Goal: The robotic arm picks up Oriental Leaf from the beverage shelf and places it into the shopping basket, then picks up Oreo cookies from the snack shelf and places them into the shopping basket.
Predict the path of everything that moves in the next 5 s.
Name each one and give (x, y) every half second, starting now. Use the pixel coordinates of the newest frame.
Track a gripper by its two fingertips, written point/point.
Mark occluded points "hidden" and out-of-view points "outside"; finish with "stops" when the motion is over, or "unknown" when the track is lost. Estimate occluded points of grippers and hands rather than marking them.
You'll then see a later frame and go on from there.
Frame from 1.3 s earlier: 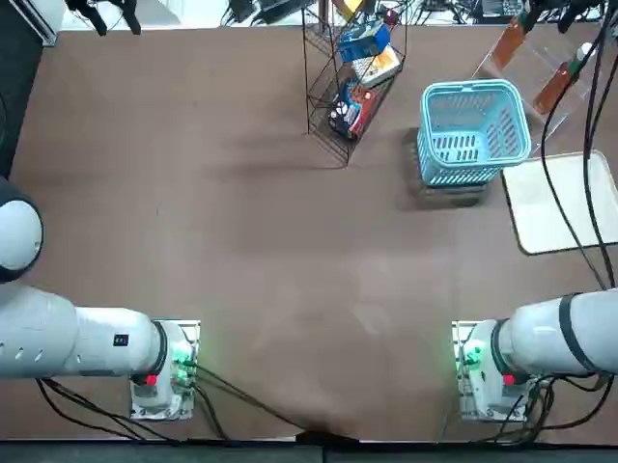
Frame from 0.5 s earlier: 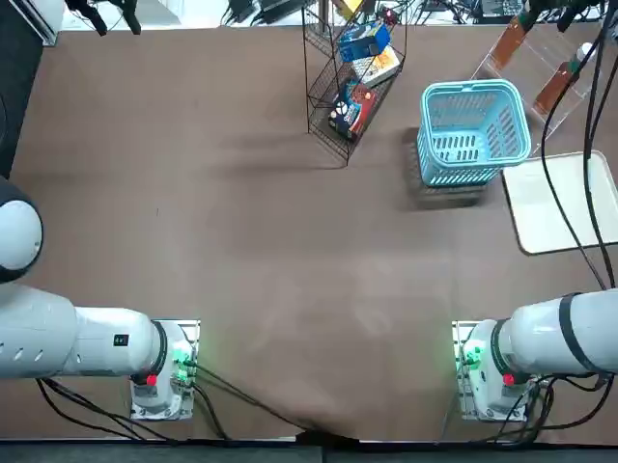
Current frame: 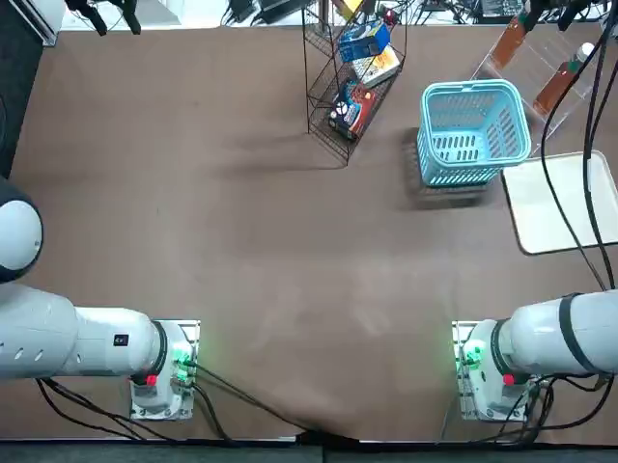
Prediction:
right gripper: (526, 31)/(562, 31) (533, 33)/(568, 31) (539, 35)/(574, 31) (546, 38)/(580, 31) (577, 32)/(603, 31) (601, 30)/(616, 33) (600, 32)/(616, 38) (587, 36)/(609, 44) (578, 48)/(595, 54) (572, 59)/(587, 63) (566, 69)/(581, 72)

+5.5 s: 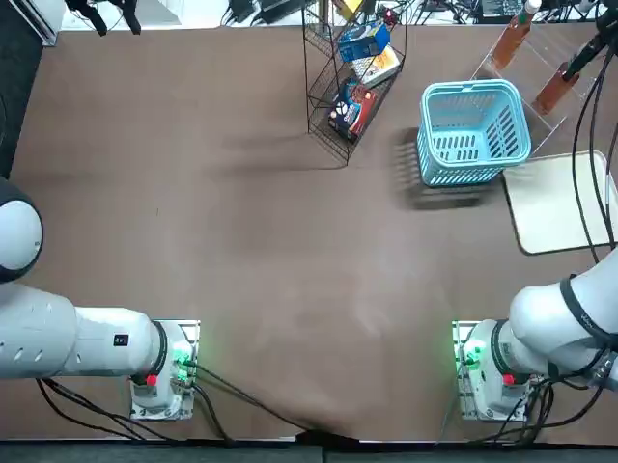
amber tea bottle with white cap: (562, 81) (562, 81) (562, 81) (562, 81) (562, 80) (572, 68) (574, 61) (570, 61) (555, 68) (528, 80) (511, 90)
right gripper: (564, 78)/(577, 79) (564, 79)/(576, 77) (564, 78)/(573, 75) (564, 77)/(571, 73) (564, 76)/(571, 73) (575, 62)/(582, 59) (579, 51)/(587, 48) (575, 44)/(584, 42) (559, 47)/(570, 46) (532, 59)/(545, 59) (513, 72)/(526, 74)

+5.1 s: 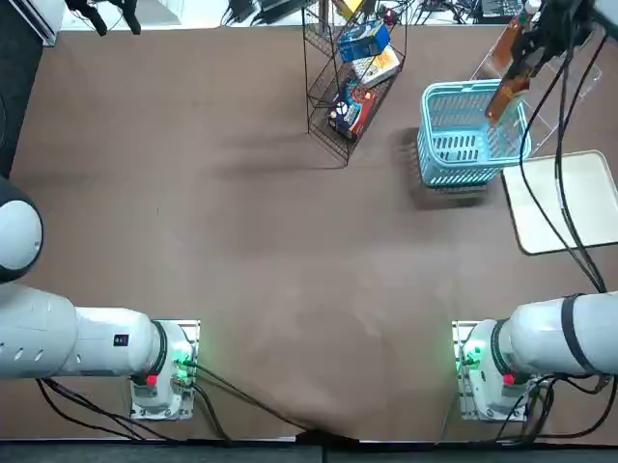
amber tea bottle with white cap: (508, 92) (489, 117) (481, 130) (477, 136) stops
right gripper: (510, 74)/(523, 76) (488, 104)/(501, 106) (480, 119)/(494, 121) (475, 126)/(497, 126) (476, 119)/(502, 118) (488, 97)/(516, 96) (500, 77)/(530, 75) (504, 66)/(537, 62) (497, 67)/(527, 57) (479, 59)/(502, 44) (465, 45)/(484, 32)

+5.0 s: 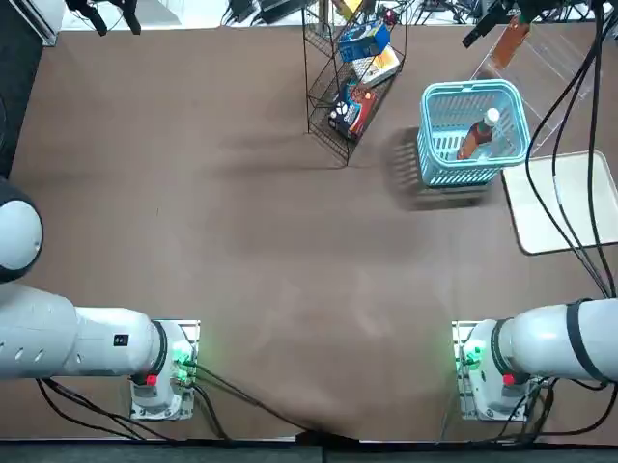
right gripper: (465, 45)/(484, 32) (452, 41)/(472, 32) (431, 46)/(449, 41) (407, 55)/(420, 31) (399, 56)/(412, 32) (388, 52)/(400, 27) (381, 48)/(390, 22) (378, 48)/(385, 21) (374, 49)/(382, 21) (372, 49)/(379, 21) (370, 49)/(377, 22)

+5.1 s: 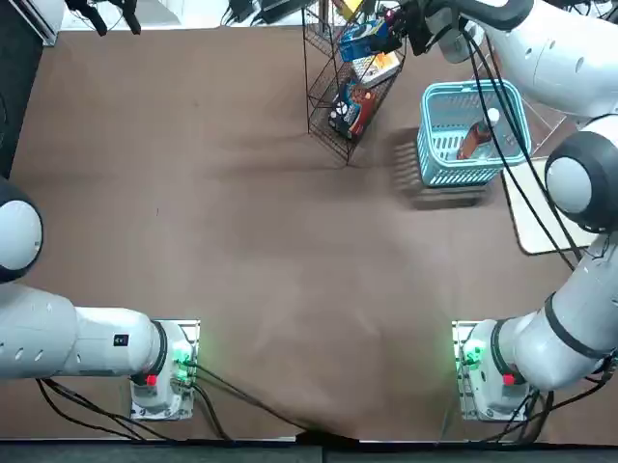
blue Oreo box: (364, 41) (364, 41) (364, 41) (364, 40) (365, 38) (367, 31) (370, 22) (372, 20) (384, 20) (410, 24) (443, 33)
right gripper: (370, 49)/(377, 22) (369, 49)/(375, 22) (368, 49)/(373, 23) (368, 48)/(373, 25) (369, 46)/(373, 26) (372, 38)/(375, 19) (376, 28)/(378, 10) (378, 26)/(380, 8) (392, 24)/(393, 6) (420, 26)/(420, 9) (456, 34)/(453, 17)

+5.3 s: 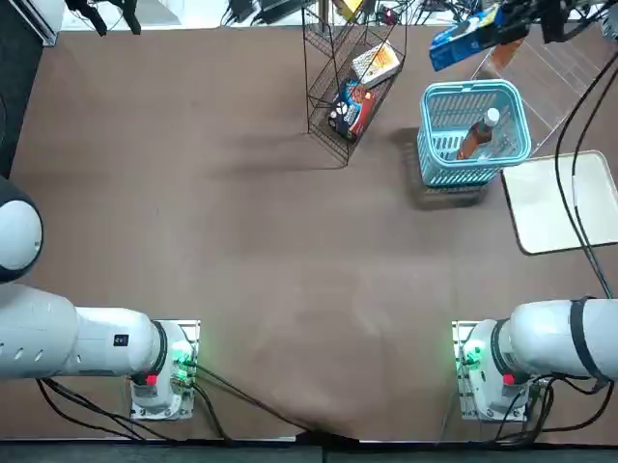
blue Oreo box: (465, 40) (483, 51) (495, 62) (492, 76) (487, 87) (478, 96) (462, 109) (455, 120) (450, 129) stops
right gripper: (480, 39)/(476, 22) (500, 46)/(493, 31) (509, 54)/(505, 42) (496, 63)/(505, 58) (485, 71)/(501, 70) (475, 80)/(491, 79) (457, 95)/(475, 95) (449, 108)/(466, 108) (441, 119)/(462, 118) (438, 118)/(466, 116) (442, 110)/(469, 108)

